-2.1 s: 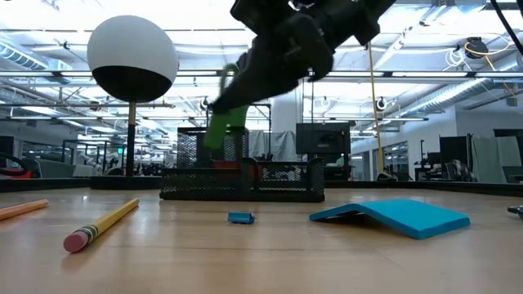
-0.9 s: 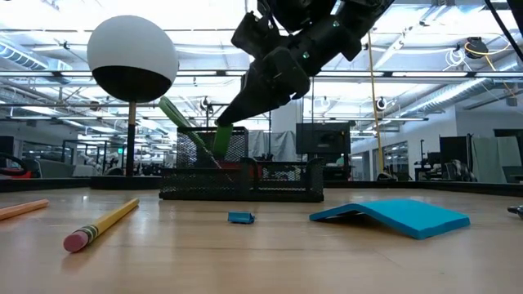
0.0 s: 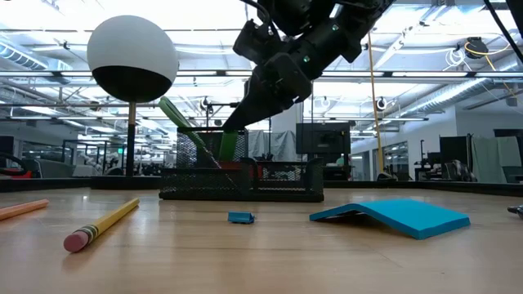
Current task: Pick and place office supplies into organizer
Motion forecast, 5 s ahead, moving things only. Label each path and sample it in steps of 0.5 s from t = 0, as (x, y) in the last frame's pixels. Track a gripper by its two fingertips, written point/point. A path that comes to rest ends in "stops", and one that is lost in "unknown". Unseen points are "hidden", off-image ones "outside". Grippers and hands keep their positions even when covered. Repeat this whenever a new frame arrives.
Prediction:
green eraser: (228, 145) (226, 177) (226, 184) (226, 184) (226, 184) (226, 184) (226, 184) (226, 184) (226, 184) hidden hidden
robot's right gripper: (228, 125)/(228, 125) (230, 126)/(229, 127) (229, 122)/(227, 124) (264, 123)/(254, 125) (268, 114)/(251, 117) (279, 133)/(254, 134) (267, 126)/(243, 127) (263, 171)/(231, 169) (253, 163)/(216, 160) (257, 187)/(220, 182) (259, 209)/(221, 202)

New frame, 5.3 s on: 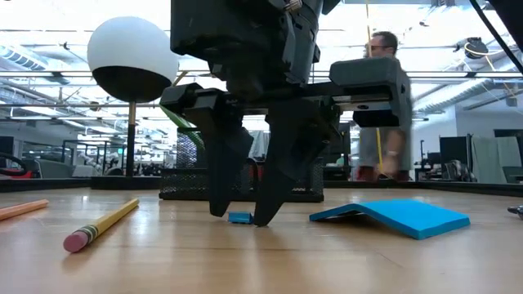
small blue binder clip: (241, 217) (243, 217) (247, 218) (247, 217) (248, 210) (242, 198) (218, 165) (203, 146) (204, 148) (207, 151) (210, 152)
robot's right gripper: (272, 212)/(238, 207) (272, 213)/(251, 210) (266, 212)/(255, 211) (261, 206)/(254, 205) (256, 192)/(250, 191) (249, 189)/(244, 188) (231, 168)/(228, 167) (212, 140)/(209, 140) (212, 145)/(210, 144) (217, 149)/(216, 148) (218, 149)/(216, 148)

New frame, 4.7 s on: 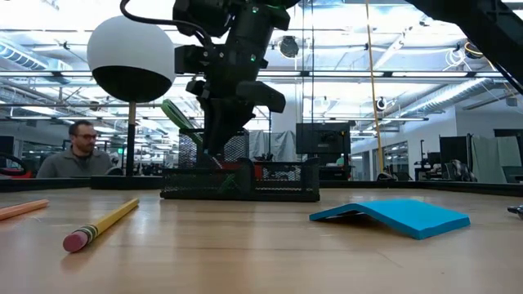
robot's right gripper: (218, 149)/(216, 148) (221, 150)/(217, 149) (222, 151)/(217, 149) (221, 150)/(213, 147) (229, 149)/(219, 145) (277, 146)/(263, 144) (291, 72)/(276, 79) (359, 54)/(336, 67) (402, 34)/(370, 57) (403, 36)/(372, 56) (417, 35)/(394, 55)

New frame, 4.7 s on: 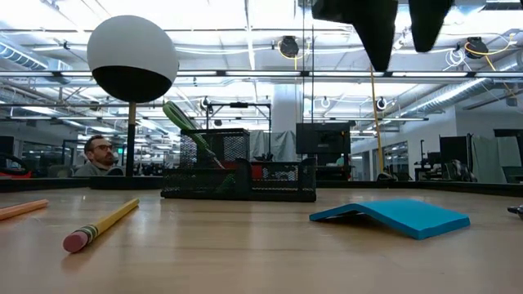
robot's right gripper: (416, 45)/(384, 63) (414, 20)/(398, 45) (411, 31)/(409, 57) (433, 42)/(449, 65) (448, 74)/(473, 93) (490, 90)/(514, 96) outside outside outside outside outside

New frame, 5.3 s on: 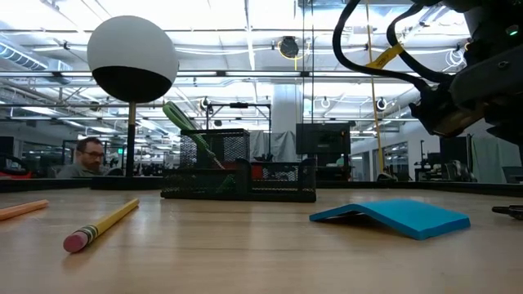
black pen: (513, 212) (507, 211) (498, 209) (480, 191) (429, 138) (344, 123) (292, 108) (260, 85) (242, 70) (228, 76) (222, 105)
robot's right gripper: outside outside outside (469, 172)/(471, 173) (376, 115)/(378, 116) (303, 99)/(303, 101) (271, 91)/(272, 92) (253, 68)/(253, 70) (245, 49)/(245, 50) (230, 67)/(230, 68) (225, 94)/(225, 95)

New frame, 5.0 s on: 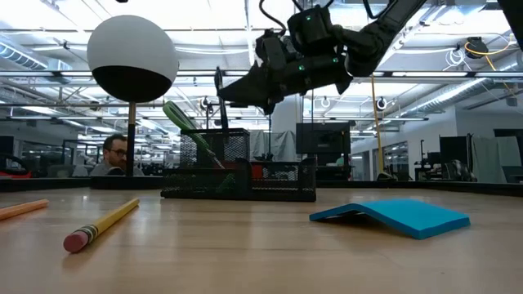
black pen: (222, 105) (222, 105) (217, 135) (214, 153) stops
robot's right gripper: (225, 94)/(225, 95) (225, 94)/(226, 96) (226, 95)/(227, 100) (227, 89)/(229, 97) (240, 62)/(241, 72) (268, 21)/(266, 33) outside/(315, 11) outside/(339, 4) outside outside/(458, 11) outside

